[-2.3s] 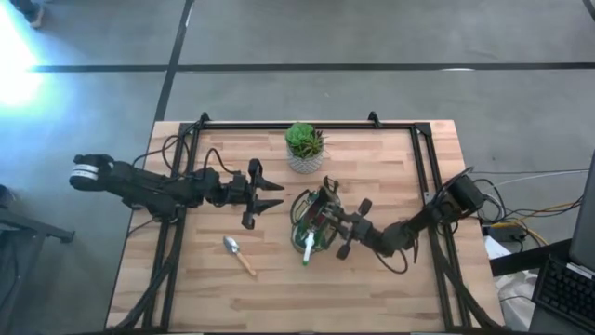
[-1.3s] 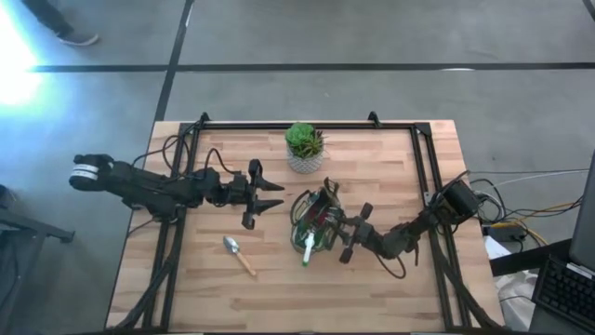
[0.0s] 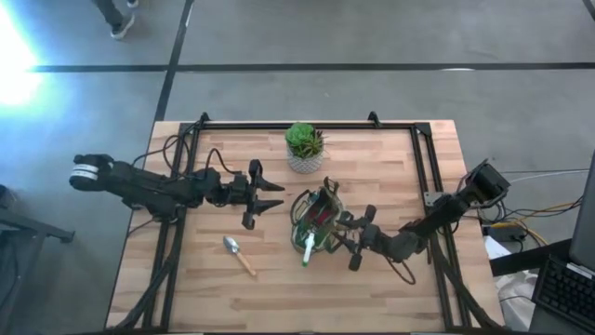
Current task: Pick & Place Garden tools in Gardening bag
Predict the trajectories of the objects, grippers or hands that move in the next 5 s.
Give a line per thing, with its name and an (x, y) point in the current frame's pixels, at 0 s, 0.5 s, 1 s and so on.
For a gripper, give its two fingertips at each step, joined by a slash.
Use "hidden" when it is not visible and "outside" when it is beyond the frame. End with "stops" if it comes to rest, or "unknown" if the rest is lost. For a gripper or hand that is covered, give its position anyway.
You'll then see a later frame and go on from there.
robot's left gripper: (285, 190)/(284, 201) (285, 190)/(284, 201) (285, 190)/(284, 202) (285, 190)/(284, 201) (285, 190)/(284, 202) (285, 192)/(284, 203) (273, 195)/(273, 206) (259, 186)/(262, 194) (249, 177)/(253, 185) (248, 184)/(252, 192) (251, 185)/(255, 193)
robot's right gripper: (332, 232)/(335, 222) (330, 234)/(334, 221) (337, 237)/(340, 224) (340, 241)/(342, 228) (338, 245)/(340, 231) (336, 246)/(336, 231) (343, 254)/(343, 238) stops

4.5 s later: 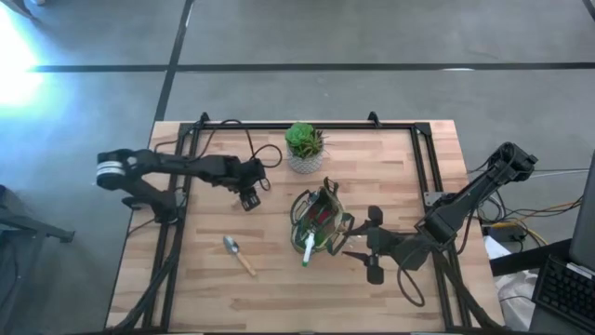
small wooden-handled rake: (251, 193) (251, 193) (251, 193) (251, 193) (251, 193) (251, 193) (256, 187) (265, 178) (264, 182) (264, 189) (274, 194)
robot's left gripper: (248, 184)/(252, 192) (251, 185)/(255, 193) (249, 189)/(253, 196) (250, 188)/(254, 195) (251, 188)/(254, 195) (253, 190)/(254, 193) (258, 186)/(259, 189) (270, 175)/(271, 179) (266, 181)/(266, 185) (266, 188)/(265, 192) (279, 194)/(278, 199)
robot's right gripper: (343, 251)/(344, 235) (343, 251)/(344, 235) (344, 250)/(345, 234) (369, 224)/(370, 220) (387, 215)/(387, 215) stops

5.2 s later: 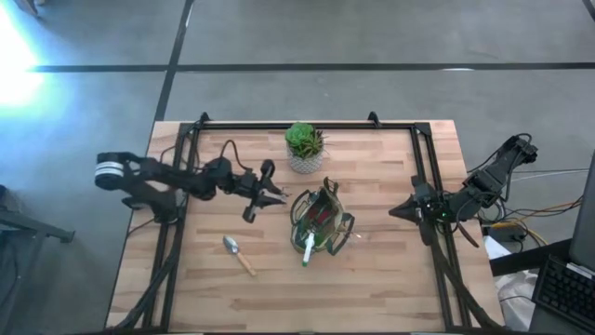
small wooden-handled rake: (280, 197) (289, 199) (294, 196) (297, 199) (300, 201) stops
robot's left gripper: (288, 197)/(286, 202) (297, 197)/(295, 201) (300, 195)/(298, 200) (301, 198)/(300, 202) (304, 202)/(303, 206) (305, 205)/(303, 209) (305, 208)/(303, 212) (305, 210)/(304, 213) (306, 207)/(304, 213) (306, 205)/(302, 215) (301, 202)/(298, 212)

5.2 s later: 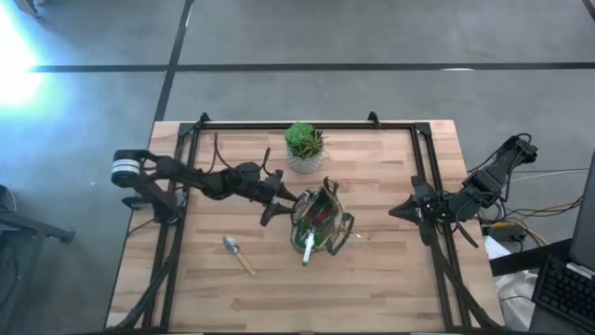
robot's left gripper: (298, 201)/(296, 212) (282, 204)/(281, 214) (254, 214)/(256, 223) (236, 228)/(233, 239) (242, 238)/(236, 250) (245, 246)/(239, 258) (251, 262)/(246, 270) (253, 269)/(246, 276) (256, 268)/(249, 275) stops

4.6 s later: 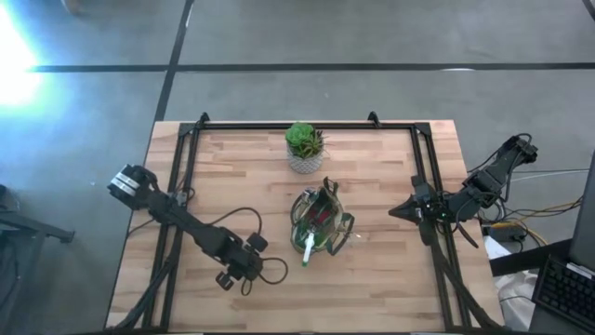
small wooden-handled trowel: hidden hidden hidden hidden hidden (265, 260) (272, 247) (280, 240) (290, 229) (297, 223) (299, 218)
robot's left gripper: (254, 266)/(248, 273) (254, 269)/(251, 273) (256, 271)/(253, 274) (256, 272)/(253, 275) (276, 271)/(273, 275) (278, 264)/(276, 269) (276, 245)/(275, 251) (283, 237)/(283, 242) (294, 225)/(294, 230) (297, 218)/(298, 222) (304, 216)/(306, 221)

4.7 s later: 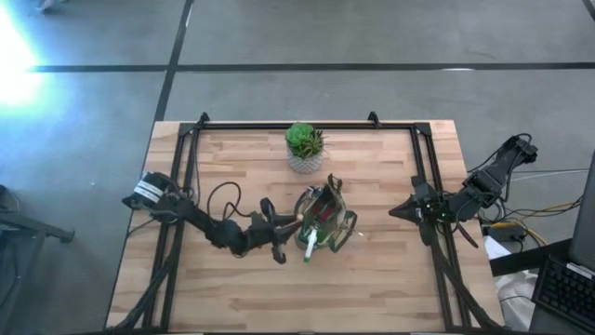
small wooden-handled rake: (310, 198) (315, 191) (321, 185) stops
green and white spray bottle: (312, 239) (309, 230) (306, 221) (306, 224) (304, 222) (304, 223) stops
robot's left gripper: (301, 217)/(302, 221) (303, 212)/(305, 216) (300, 201)/(303, 205) (299, 210)/(300, 215) (298, 211)/(299, 215) (300, 213)/(301, 218) (300, 212)/(301, 219) (300, 211)/(301, 225) (298, 209)/(299, 223) (289, 203)/(290, 218) (268, 192)/(269, 206)

